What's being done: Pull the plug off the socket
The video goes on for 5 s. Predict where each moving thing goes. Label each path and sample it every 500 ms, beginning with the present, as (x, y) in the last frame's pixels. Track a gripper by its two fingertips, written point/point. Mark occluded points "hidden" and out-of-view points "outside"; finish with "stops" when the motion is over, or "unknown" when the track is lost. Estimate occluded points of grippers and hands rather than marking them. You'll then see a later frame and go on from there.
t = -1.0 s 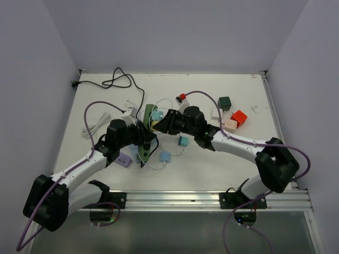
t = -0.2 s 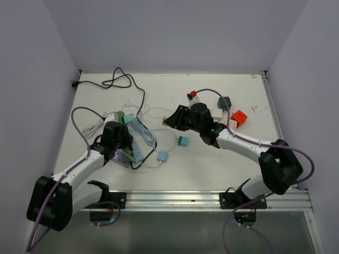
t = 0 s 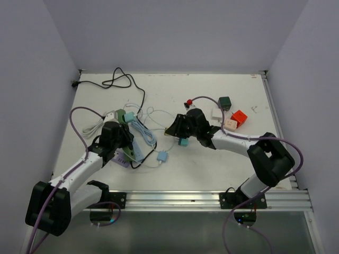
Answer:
green power strip: (126, 135) (130, 135) (133, 137) (137, 135) (142, 136) (145, 136) (145, 136) (148, 136) (151, 134) (135, 135) (128, 135)
yellow plug: (168, 132) (167, 137) (167, 143) stops
light teal charger with thin cable: (129, 117) (136, 117) (140, 119) (143, 118) (150, 118) (153, 119) (154, 119) (159, 119) (164, 118) (181, 114) (188, 116)
robot's left gripper: (127, 138)/(132, 136) (132, 137)/(138, 136) (136, 138)/(141, 137) (140, 137)/(145, 136) (145, 137)/(151, 137) (148, 139)/(154, 139) (147, 138)/(152, 138) (151, 138)/(156, 138) (152, 136)/(157, 136) (130, 139)/(135, 137) (128, 138)/(133, 136)
robot's right gripper: (167, 132)/(171, 132) (165, 137)/(170, 138) (164, 136)/(172, 138) (163, 127)/(172, 128) (156, 120)/(165, 122) (151, 119)/(158, 121) (151, 121)/(154, 122) (158, 121)/(161, 122) (162, 119)/(166, 121) (182, 113)/(185, 115) (185, 117)/(188, 119)

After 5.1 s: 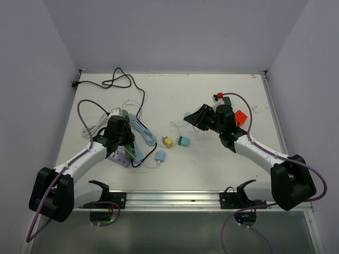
green power strip: (128, 135) (130, 133) (132, 127) (142, 118) (151, 112) (160, 108) (163, 109) stops
yellow plug: (167, 142) (167, 142) (167, 142) (168, 141) (170, 139) (173, 136) stops
light teal charger with thin cable: (189, 116) (190, 133) (193, 137) stops
light blue charger: (160, 156) (160, 156) (160, 155) (159, 155) (158, 153) (158, 151) (158, 150) (158, 148) stops
robot's left gripper: (128, 138)/(133, 136) (130, 136)/(135, 135) (132, 130)/(138, 129) (144, 120)/(149, 119) (158, 106)/(163, 106) (161, 104)/(167, 104) (156, 104)/(166, 104) (138, 80)/(154, 79) (116, 104)/(135, 104) (99, 115)/(120, 113) (99, 118)/(120, 115)
robot's right gripper: (185, 118)/(188, 120) (187, 134)/(190, 135) (188, 133)/(198, 137) (200, 132)/(213, 134) (203, 134)/(217, 136) (203, 135)/(217, 137) (203, 136)/(217, 137) (203, 136)/(218, 137) (203, 128)/(219, 130) (218, 119)/(237, 123) (219, 119)/(239, 124)

